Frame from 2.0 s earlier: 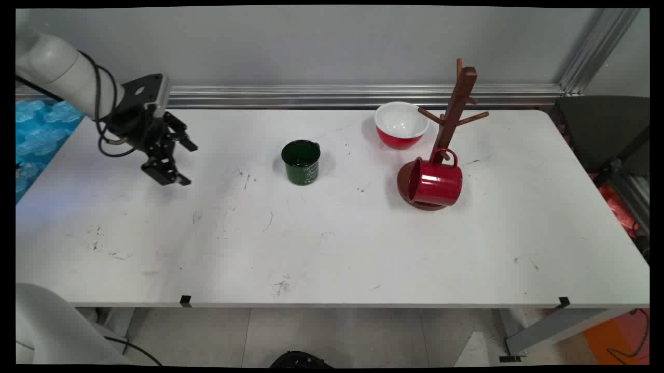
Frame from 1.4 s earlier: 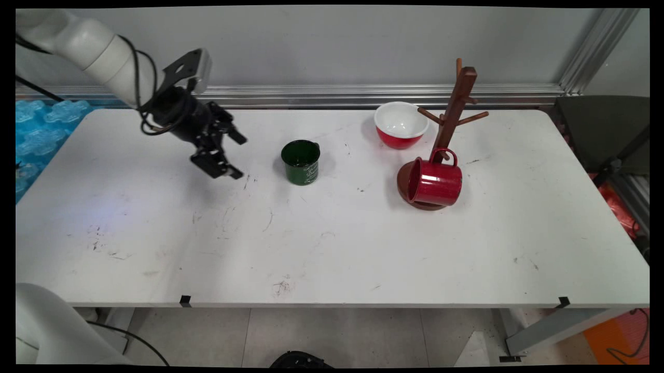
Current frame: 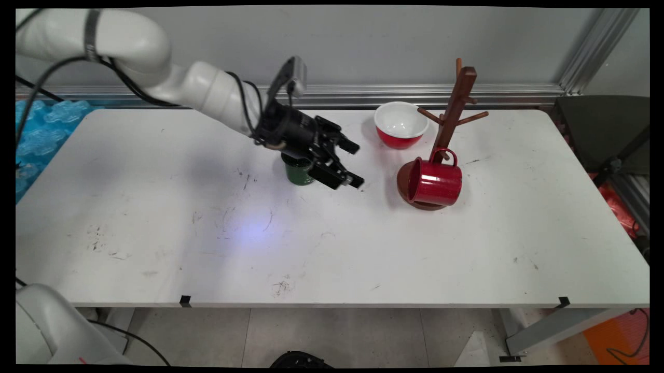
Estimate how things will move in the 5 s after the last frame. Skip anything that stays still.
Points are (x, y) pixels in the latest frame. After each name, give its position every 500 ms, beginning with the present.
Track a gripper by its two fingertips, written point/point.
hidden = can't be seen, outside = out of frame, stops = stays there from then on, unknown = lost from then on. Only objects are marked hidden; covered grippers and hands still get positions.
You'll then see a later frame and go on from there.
black robot gripper: (362, 184)/(358, 149) (386, 188)/(380, 155) (400, 194)/(393, 162) (413, 195)/(407, 166) (425, 195)/(419, 171) (429, 194)/(424, 178) (434, 193)/(430, 186) (434, 193)/(431, 187) (432, 194)/(429, 188) (430, 195)/(427, 189) (422, 198)/(420, 191)

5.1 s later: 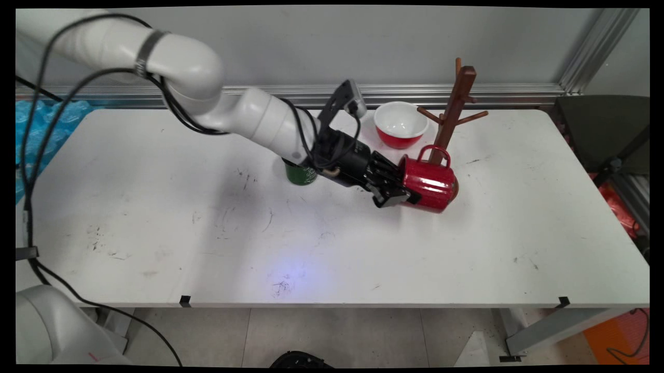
red mug: (427, 182) (392, 172) (356, 165) (324, 170) (303, 175) (290, 175) (282, 176) (279, 181) (279, 188) (286, 194) (290, 200)
black robot gripper: (419, 199)/(418, 192) (381, 189)/(381, 182) (343, 182)/(344, 176) (309, 185)/(312, 179) (287, 190)/(290, 183) (274, 190)/(278, 183) (266, 192)/(270, 185) (264, 197)/(268, 190) (266, 203)/(270, 197) (273, 210)/(277, 203) (278, 216)/(281, 209)

